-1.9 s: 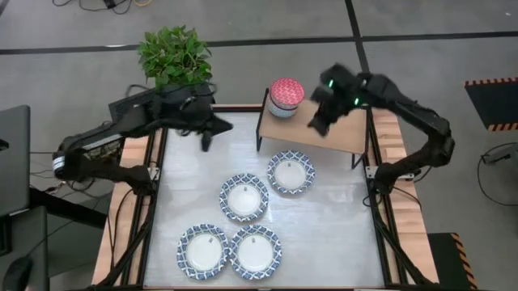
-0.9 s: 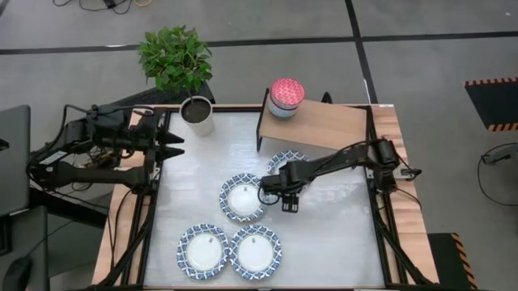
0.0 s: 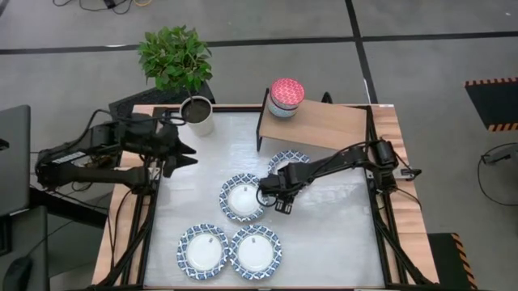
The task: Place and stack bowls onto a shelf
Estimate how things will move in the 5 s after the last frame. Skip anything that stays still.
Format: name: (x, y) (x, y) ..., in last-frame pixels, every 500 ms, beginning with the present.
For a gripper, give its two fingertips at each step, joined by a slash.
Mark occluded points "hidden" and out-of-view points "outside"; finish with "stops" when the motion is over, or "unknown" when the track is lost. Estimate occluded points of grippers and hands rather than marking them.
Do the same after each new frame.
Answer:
blue patterned paper bowl: (291, 172) (292, 179) (301, 159) (311, 138) (322, 122) (335, 121) stops
robot's right gripper: (286, 195)/(288, 187) (287, 196)/(287, 196) (290, 194)/(290, 194) (328, 152)/(328, 152) (319, 139)/(319, 139) (337, 140)/(337, 139) (334, 136)/(335, 134) (326, 145)/(330, 134) (289, 184)/(286, 170) (272, 209)/(264, 199) (265, 217)/(257, 208)

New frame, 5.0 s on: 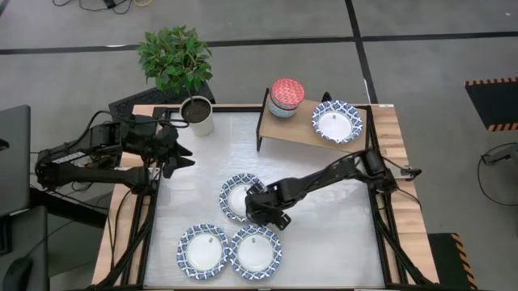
blue patterned paper bowl: (244, 197) (249, 193) (287, 141) (328, 109) (333, 116) (335, 117) stops
blue patterned paper bowl: (255, 252) (255, 252) (255, 252) (255, 252) (255, 252) (255, 252) (255, 252) (255, 252) (256, 252) (259, 249) (282, 200)
robot's right gripper: (265, 217)/(257, 208) (260, 206)/(260, 205) (290, 163)/(290, 163) (325, 128)/(325, 128) (331, 131)/(331, 130) (331, 131)/(332, 128) (319, 134)/(325, 123) (297, 199)/(303, 190) (274, 239)/(280, 231) (273, 245)/(274, 244) (287, 204)/(287, 204)

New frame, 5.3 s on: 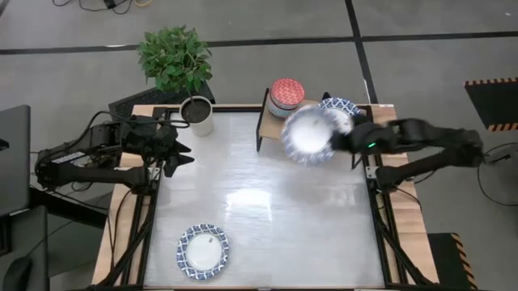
blue patterned paper bowl: (310, 135) (355, 103) (347, 106) (341, 111) (336, 115) stops
blue patterned paper bowl: (202, 251) (202, 251) (202, 251) (202, 251) (202, 251) (202, 251) (202, 251) (210, 246) (219, 239) (229, 232) (248, 195)
robot's left gripper: (191, 151)/(194, 159) (191, 148)/(194, 156) (191, 150)/(194, 158) (191, 152)/(194, 159) (191, 153)/(194, 160) (190, 167)/(190, 174) (178, 202)/(177, 211) (194, 221)/(194, 229) (204, 230)/(205, 236) (215, 223)/(215, 223) (240, 175)/(240, 175)
robot's right gripper: (327, 143)/(327, 143) (367, 118)/(367, 118) (361, 120)/(361, 120) (358, 120)/(359, 120) (349, 111)/(356, 116) (353, 119)/(361, 124) (343, 139)/(350, 140) (324, 155)/(333, 154) (319, 170)/(326, 166) (313, 168)/(320, 164) (280, 173)/(286, 169)

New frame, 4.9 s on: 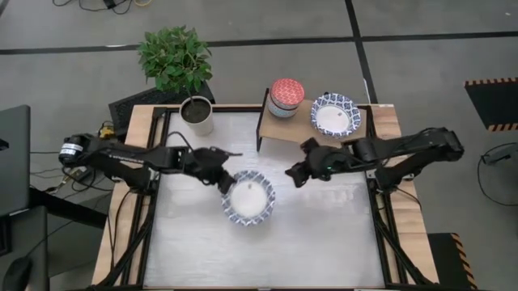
blue patterned paper bowl: (248, 197) (252, 184) (254, 187) (299, 144) (343, 101) (340, 105) (333, 111) stops
robot's left gripper: (237, 182)/(237, 182) (241, 166)/(241, 166) (243, 168)/(244, 168) (234, 141)/(235, 147) (221, 131)/(223, 136) (225, 134)/(228, 139) (226, 138)/(228, 143) (226, 140)/(228, 146) (227, 143)/(225, 151) (214, 138)/(211, 151) (205, 147)/(199, 157)
robot's right gripper: (286, 171)/(292, 167) (268, 178)/(274, 173) (271, 182)/(271, 182) (302, 147)/(302, 147) (354, 112)/(355, 112) (353, 113)/(353, 114) (347, 115)/(349, 116) (346, 114)/(356, 118) (346, 119)/(355, 119) (350, 150)/(345, 137) (354, 173)/(346, 159)

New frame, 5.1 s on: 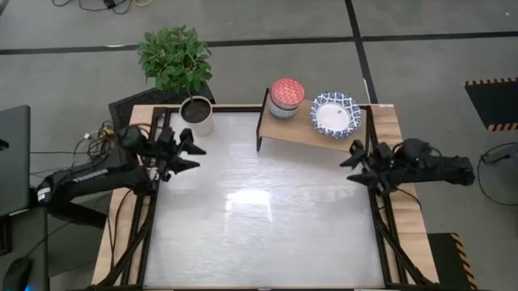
robot's left gripper: (205, 152)/(199, 162) (206, 166)/(201, 174) (208, 171)/(205, 179) (209, 166)/(207, 175) (208, 171)/(207, 177) (202, 161)/(200, 168) stops
robot's right gripper: (348, 177)/(341, 165) (332, 188)/(327, 176) (328, 190)/(324, 178) stops

